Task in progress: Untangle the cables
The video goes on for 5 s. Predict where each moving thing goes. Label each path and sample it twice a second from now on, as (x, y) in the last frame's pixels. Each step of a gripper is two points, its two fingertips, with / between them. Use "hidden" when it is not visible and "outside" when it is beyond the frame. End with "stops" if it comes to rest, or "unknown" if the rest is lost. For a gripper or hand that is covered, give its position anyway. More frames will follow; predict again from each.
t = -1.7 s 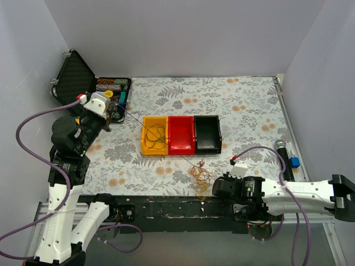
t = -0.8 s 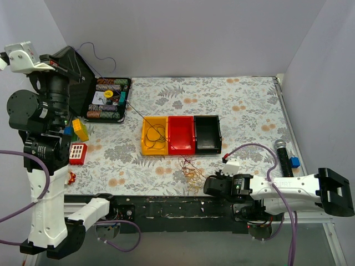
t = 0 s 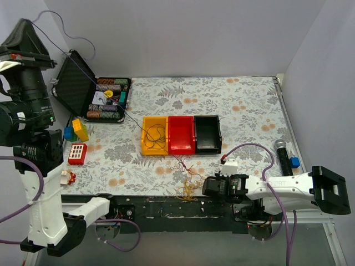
thin dark purple cable: (102, 86) (72, 69) (58, 56) (120, 71) (117, 80) (131, 89) (137, 91) (131, 81) (144, 90) (145, 98) (153, 115)
robot's left gripper: (23, 18)/(26, 18) outside outside (80, 35)/(82, 37) (98, 39)/(100, 40) (99, 40)/(101, 41) (106, 38)/(108, 39) (106, 37)/(108, 38) (114, 48)/(115, 48) (115, 48)/(117, 49) (136, 83)/(137, 84)
robot's right gripper: (219, 188)/(219, 188) (219, 188)/(219, 188) (219, 187)/(219, 187) (204, 170)/(206, 169) (197, 169)/(208, 167) (192, 172)/(204, 170) (197, 181)/(203, 180) (199, 181)/(203, 181) (205, 183)/(209, 183) stops

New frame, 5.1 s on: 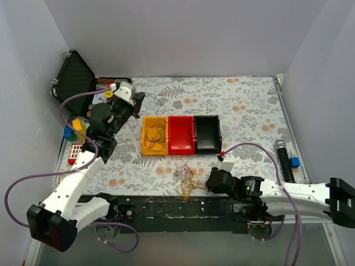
thin dark purple cable: (155, 119) (155, 132) (155, 137) hidden hidden (155, 138) stops
thin red cable: (185, 171) (186, 171) (187, 171) (187, 171) (187, 171) (187, 171) (188, 172) (189, 173) (192, 176) (192, 176) (183, 171)
robot's left gripper: (143, 93)/(144, 93) (144, 114)/(145, 114) (150, 126)/(151, 127) (154, 137)/(155, 138) (155, 129)/(164, 137) (149, 123)/(161, 134) (152, 128)/(162, 144) (174, 157)/(177, 179) (180, 159)/(183, 175) (179, 172)/(179, 175) (171, 168)/(171, 170)
robot's right gripper: (206, 183)/(210, 183) (207, 184)/(211, 184) (209, 184)/(212, 184) (208, 184)/(212, 184) (208, 184)/(212, 184) (208, 184)/(212, 184) (208, 184)/(212, 184) (205, 183)/(216, 182) (206, 178)/(214, 178) (208, 178)/(216, 178) (204, 176)/(213, 175)

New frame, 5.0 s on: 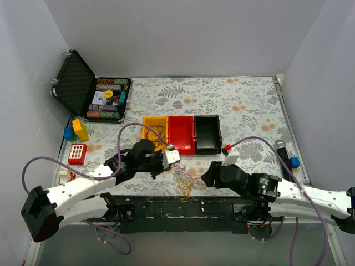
thin red cable: (182, 170) (176, 168) (174, 165) (174, 157) (181, 127) (188, 97) (186, 118) (182, 137) (180, 143) (178, 148) (179, 144)
thin yellow cable: (187, 185) (183, 185) (179, 184) (178, 185) (182, 188) (186, 191) (189, 189) stops
robot's left gripper: (170, 168)/(170, 169) (163, 169)/(164, 170) (166, 160)/(166, 161) (170, 146)/(170, 147) (170, 91)/(171, 93) (168, 85)/(169, 88) (175, 110)/(176, 113) (173, 121)/(174, 123) (173, 129)/(173, 131) (173, 130)/(173, 132) (171, 132)/(172, 134)
robot's right gripper: (202, 176)/(211, 176) (188, 180)/(200, 176) (179, 184)/(189, 178) (177, 187)/(183, 184) (180, 190)/(186, 188) (187, 185)/(198, 181) (188, 169)/(200, 162) (204, 146)/(214, 143) (187, 143)/(200, 138) (177, 150)/(187, 143) (188, 142)/(199, 135)

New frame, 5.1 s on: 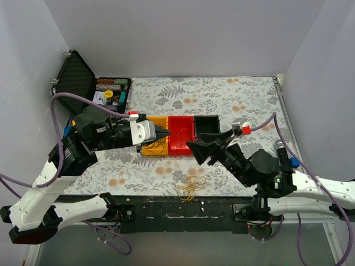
thin red cable: (179, 144) (181, 143) (186, 141) (193, 135) (186, 143) (181, 147) (184, 139) (185, 140) (182, 154) (182, 161) (182, 163)
robot's left gripper: (171, 132)/(172, 134) (171, 133)/(171, 136) (171, 136)/(171, 138) (167, 142)/(168, 144) (167, 139)/(167, 141) (172, 123)/(172, 125) (170, 103)/(171, 105) (180, 103)/(181, 104) (180, 112)/(181, 113) (179, 124)/(180, 125) (179, 136)/(180, 137)
robot's right gripper: (186, 141)/(198, 134) (189, 133)/(192, 132) (200, 126)/(200, 126) (222, 109)/(222, 109) (220, 119)/(222, 119) (203, 137)/(217, 131) (198, 148)/(214, 142) (187, 172)/(201, 165) (208, 158)/(220, 158) (213, 159)/(225, 160) (214, 160)/(226, 160)

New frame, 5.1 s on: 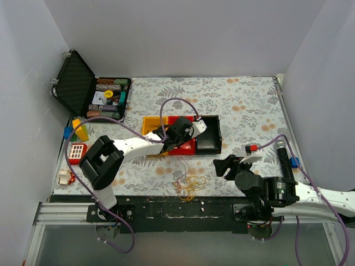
thin red cable: (182, 164) (182, 164) (182, 165) (182, 167) (181, 170) (180, 172) (178, 162) (179, 151) (181, 145) (183, 140) (184, 135)
thin yellow cable: (190, 187) (190, 187) (190, 187) (190, 187) (190, 187) (190, 187) (186, 181) (183, 172) (184, 169) (184, 166) (181, 169)
robot's left gripper: (180, 135)/(180, 136) (175, 127)/(184, 140) (175, 110)/(189, 126) (148, 96)/(164, 107) (152, 125)/(162, 142) (151, 122)/(163, 138) (152, 120)/(165, 134) (157, 131)/(163, 152) (167, 153)/(168, 174) (183, 152)/(185, 165) (181, 163)/(181, 164)
robot's right gripper: (214, 160)/(226, 160) (214, 161)/(226, 161) (212, 162)/(223, 162) (185, 169)/(199, 164) (180, 163)/(192, 158) (178, 164)/(183, 161) (173, 141)/(173, 141) (177, 130)/(177, 130) (182, 125)/(182, 125) (184, 121)/(184, 121) (202, 100)/(202, 100)

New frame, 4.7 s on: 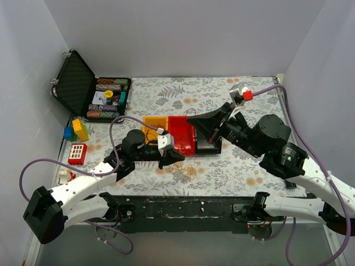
thin red cable: (184, 137) (184, 133) (185, 129) (185, 129) (182, 133) (180, 138) (180, 141) stops
thin yellow cable: (183, 166) (180, 172) (176, 178) (173, 179) (173, 180) (174, 182) (174, 182) (174, 179) (172, 174) (170, 168) (169, 166)
robot's left gripper: (184, 158)/(185, 159) (179, 168)/(179, 169) (176, 174)/(176, 175) (176, 173)/(176, 175) (177, 171)/(177, 172) (176, 171)/(176, 172) (176, 170)/(176, 172) (176, 167)/(176, 168) (177, 160)/(177, 162) (177, 156)/(177, 158) (175, 157)/(175, 159)
robot's right gripper: (188, 118)/(188, 118) (211, 86)/(211, 86) (191, 99)/(191, 99) (193, 99)/(193, 99) (183, 103)/(183, 103) (183, 108)/(183, 108) (181, 128)/(181, 128) (178, 119)/(191, 114) (191, 175)/(202, 166) (179, 184)/(190, 173) (174, 170)/(177, 169)

